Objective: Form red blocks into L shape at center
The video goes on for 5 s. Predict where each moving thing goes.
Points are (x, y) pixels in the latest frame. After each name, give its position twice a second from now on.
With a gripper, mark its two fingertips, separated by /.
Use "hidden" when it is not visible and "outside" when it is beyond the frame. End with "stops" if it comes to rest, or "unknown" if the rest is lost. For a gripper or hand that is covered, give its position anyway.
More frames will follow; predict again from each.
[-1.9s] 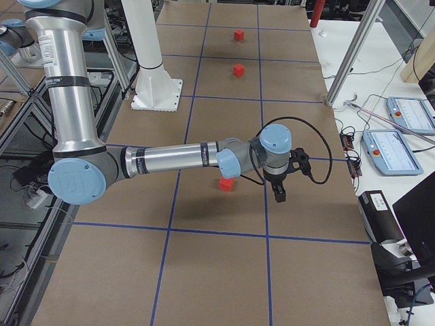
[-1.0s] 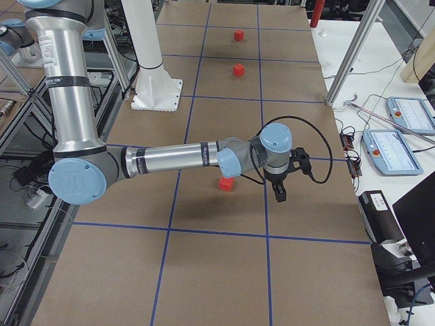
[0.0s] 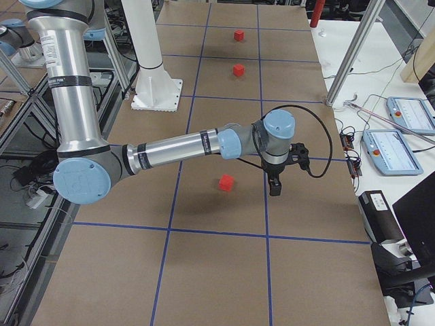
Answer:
red block: (226, 183) (226, 183) (226, 183) (225, 183) (225, 182) (226, 181) (226, 180) (232, 144) (238, 106) (237, 97) (233, 96)
robot's right gripper: (268, 172)/(272, 193) (251, 166)/(256, 185) (238, 163)/(240, 181) (232, 168)/(228, 185) (229, 172)/(223, 188) (226, 175)/(221, 190) (225, 174)/(222, 183) (238, 131)/(235, 139) (238, 94)/(235, 101) (232, 86)/(231, 93) (229, 89)/(227, 96)

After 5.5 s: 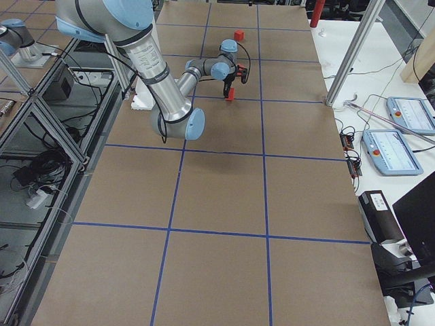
robot's left gripper: outside/(250, 5) (251, 1)/(250, 6) (251, 20)/(254, 24) (245, 46)/(252, 51) (240, 61)/(247, 67) (236, 63)/(243, 70) (234, 68)/(240, 73) (238, 72)/(242, 76) (245, 82)/(246, 87) (239, 88)/(239, 94) (238, 90)/(238, 95)
robot's right gripper: (228, 91)/(226, 98) (228, 86)/(226, 96) (239, 82)/(236, 95) (251, 96)/(248, 110) (253, 103)/(250, 117) stops

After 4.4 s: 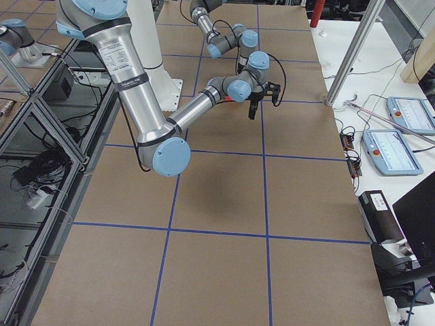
robot's left gripper: (240, 88)/(241, 93) (238, 90)/(238, 95) (237, 90)/(237, 96) (235, 91)/(236, 97) (235, 91)/(235, 97) (239, 82)/(240, 91) (236, 58)/(234, 65) (240, 31)/(234, 38) (245, 22)/(237, 27) (245, 23)/(238, 29) (246, 24)/(239, 30)

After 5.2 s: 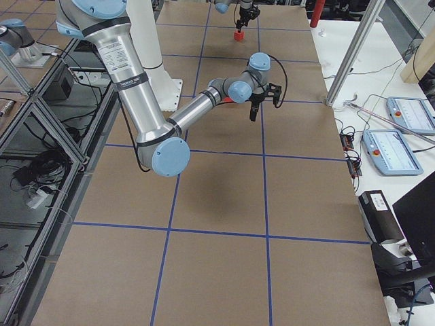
red block: (239, 35) (239, 35) (240, 35) (241, 39) (241, 45) (239, 65) (241, 71) (241, 74) (240, 77) hidden hidden
robot's left gripper: (246, 25)/(239, 31) (245, 28)/(238, 34) (244, 30)/(239, 35) (244, 35)/(241, 38) (243, 45)/(242, 48) (239, 61)/(243, 65) (239, 68)/(246, 71) (236, 73)/(244, 75) (236, 76)/(244, 78) (233, 79)/(242, 80) (233, 81)/(241, 81)

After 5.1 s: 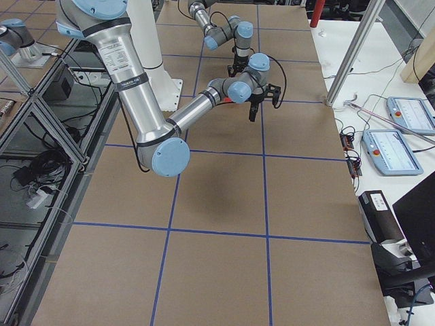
robot's left gripper: (233, 81)/(241, 82) (232, 84)/(240, 84) (232, 84)/(240, 85) (231, 85)/(240, 85) (230, 86)/(239, 86) (230, 86)/(239, 87) (228, 85)/(242, 85) (229, 75)/(243, 77) (219, 48)/(229, 53) (231, 26)/(237, 31) (243, 5)/(246, 10)
robot's right gripper: (256, 106)/(252, 120) (256, 107)/(252, 121) (256, 107)/(252, 121) (256, 108)/(252, 122) (256, 108)/(252, 122) (256, 108)/(252, 122) (256, 108)/(252, 122) (257, 109)/(253, 123) (261, 120)/(257, 135) (265, 142)/(263, 159) (262, 168)/(261, 189)

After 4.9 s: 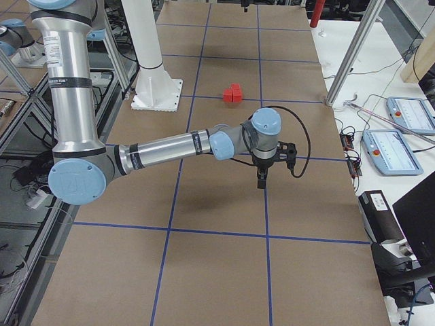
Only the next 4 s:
robot's left gripper: (242, 6)/(245, 11) outside/(249, 4) outside/(251, 3) stops
robot's right gripper: (263, 166)/(261, 186) (257, 182)/(257, 205) (256, 189)/(256, 212) (263, 187)/(264, 209) (274, 173)/(277, 195) (277, 168)/(281, 189) (274, 166)/(278, 187) (268, 168)/(272, 189) (267, 168)/(270, 189)

